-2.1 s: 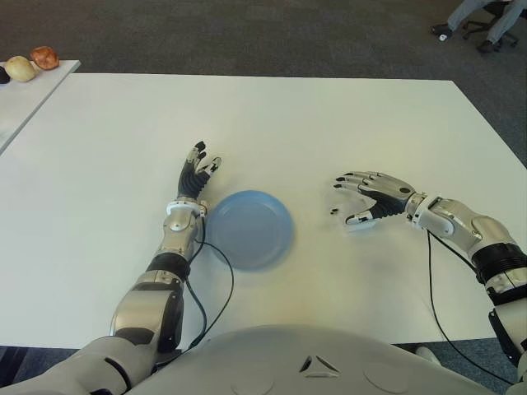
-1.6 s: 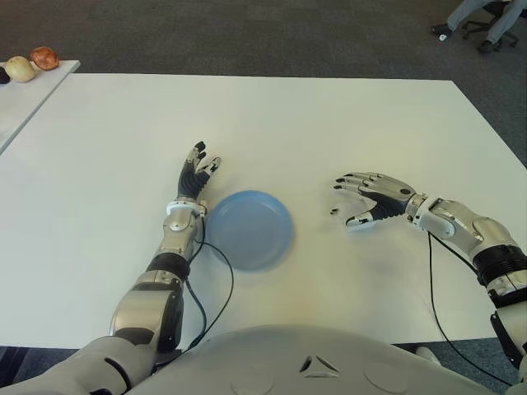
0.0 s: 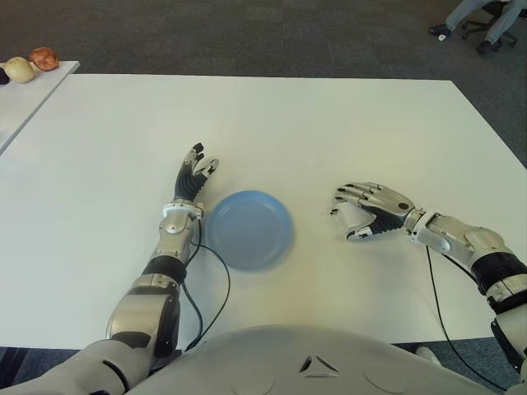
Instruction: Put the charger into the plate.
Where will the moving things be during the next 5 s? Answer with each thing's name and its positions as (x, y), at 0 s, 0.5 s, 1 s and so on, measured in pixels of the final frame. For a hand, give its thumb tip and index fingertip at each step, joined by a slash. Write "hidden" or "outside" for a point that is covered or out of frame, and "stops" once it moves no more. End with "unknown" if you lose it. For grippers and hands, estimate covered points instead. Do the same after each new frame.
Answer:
left robot hand: (217, 160)/(201, 145) (214, 162)/(198, 146) (212, 164)/(196, 147) (207, 165)/(192, 149) stops
right robot hand: (348, 237)/(335, 197) (348, 239)/(334, 197) (347, 239)/(333, 193) (346, 239)/(333, 193) (346, 239)/(333, 193) (346, 239)/(333, 193) (346, 239)/(334, 194) (346, 236)/(344, 198) (345, 235)/(348, 197) (345, 234)/(348, 197) (343, 229)/(346, 193)

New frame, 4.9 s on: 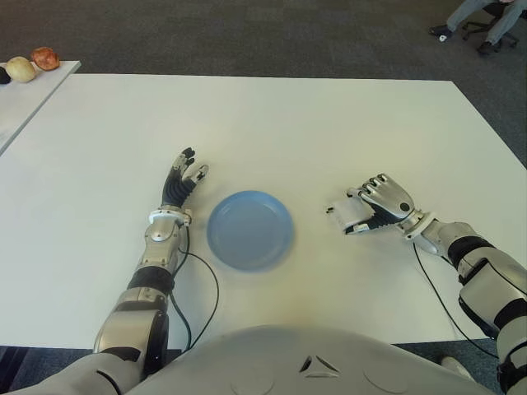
white charger: (351, 212) (343, 197) (334, 168) (331, 164) stops
right robot hand: (345, 233)/(348, 196) (337, 213)/(336, 181) (314, 185)/(312, 153) (295, 187)/(291, 154) (283, 194)/(277, 161) (291, 194)/(285, 159) (299, 194)/(292, 156) (302, 190)/(296, 151) (309, 189)/(306, 154) (313, 191)/(312, 158) (315, 184)/(318, 153)

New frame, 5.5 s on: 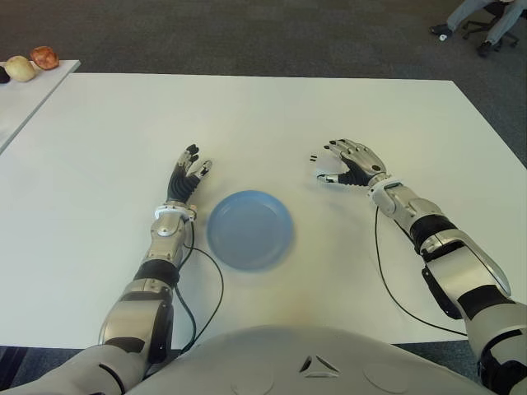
white charger: (331, 164) (331, 164) (331, 164) (331, 164) (330, 164) (329, 166) (329, 167) (328, 168) (329, 169) (334, 172) (336, 175)
left robot hand: (210, 161)/(195, 146) (210, 162)/(195, 146) (210, 163)/(195, 146) (210, 164)/(194, 147) (209, 166)/(193, 149) (208, 168)/(192, 150) (206, 170)/(191, 151) (205, 171)/(190, 152) stops
right robot hand: (317, 178)/(324, 147) (316, 175)/(323, 144) (315, 171)/(323, 142) (314, 172)/(321, 143) (312, 176)/(318, 148) (311, 180)/(316, 152) (311, 181)/(316, 154) (311, 182)/(315, 155) (313, 183)/(316, 156) (320, 185)/(323, 158) (324, 186)/(327, 160)

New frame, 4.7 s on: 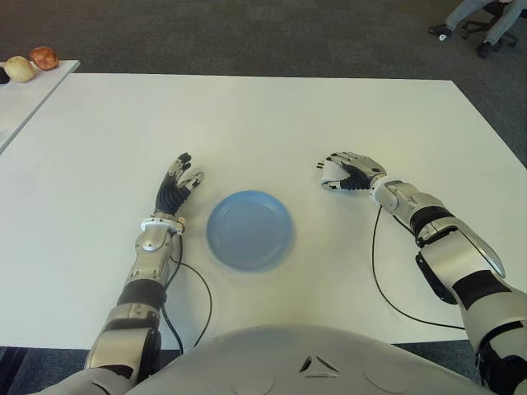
right robot hand: (323, 185)/(325, 159) (326, 188)/(329, 161) (332, 191)/(333, 163) (334, 192)/(333, 163) (335, 192)/(333, 162) (332, 190)/(333, 161) (328, 187)/(332, 159) stops

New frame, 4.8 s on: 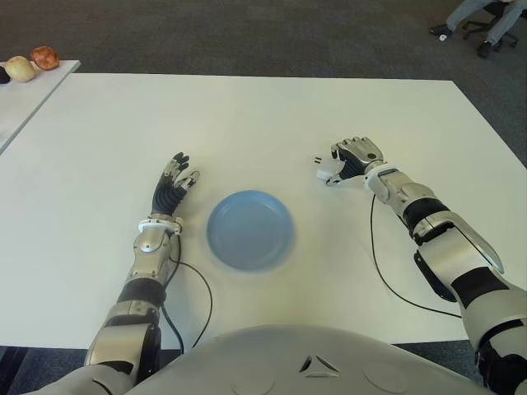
white charger: (332, 168) (330, 160) (326, 147) (323, 139) (322, 138) (313, 144) (296, 164) (286, 176) (278, 192) (272, 206) (267, 212)
left robot hand: (198, 172)/(183, 153) (198, 171)/(183, 152) (199, 170)/(183, 151) (199, 169)/(184, 151) (199, 169)/(184, 150) (201, 168)/(185, 150) (202, 168)/(185, 149) (203, 166)/(186, 148) stops
right robot hand: (327, 184)/(334, 157) (325, 176)/(332, 148) (322, 162)/(327, 132) (319, 154)/(324, 123) (319, 154)/(323, 122) (311, 161)/(314, 129) (296, 182)/(296, 148) (287, 195)/(284, 160) (280, 210)/(275, 174) (276, 224)/(268, 188) (272, 230)/(263, 195)

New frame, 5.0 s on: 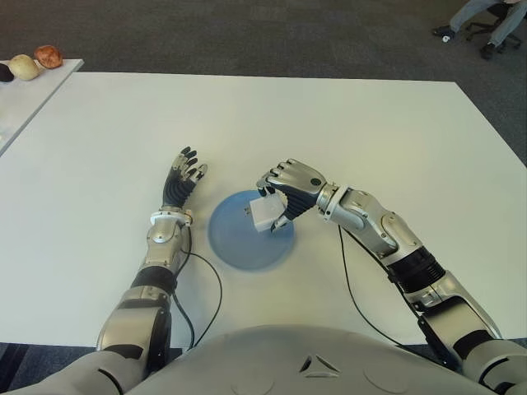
white charger: (267, 212) (262, 218) (259, 222) (260, 222) (261, 222) (267, 226) stops
left robot hand: (206, 165)/(189, 147) (207, 165)/(190, 147) (207, 165)/(191, 147) (209, 164)/(193, 147) (211, 164)/(194, 147) (212, 163)/(196, 146) stops
right robot hand: (272, 230)/(263, 195) (268, 235)/(258, 201) (265, 239)/(255, 205) (263, 239)/(247, 199) (261, 239)/(239, 193) (257, 239)/(233, 189) (258, 239)/(234, 192) (258, 204)/(246, 157) (258, 168)/(257, 122) (271, 129)/(285, 90) (283, 142)/(303, 116)

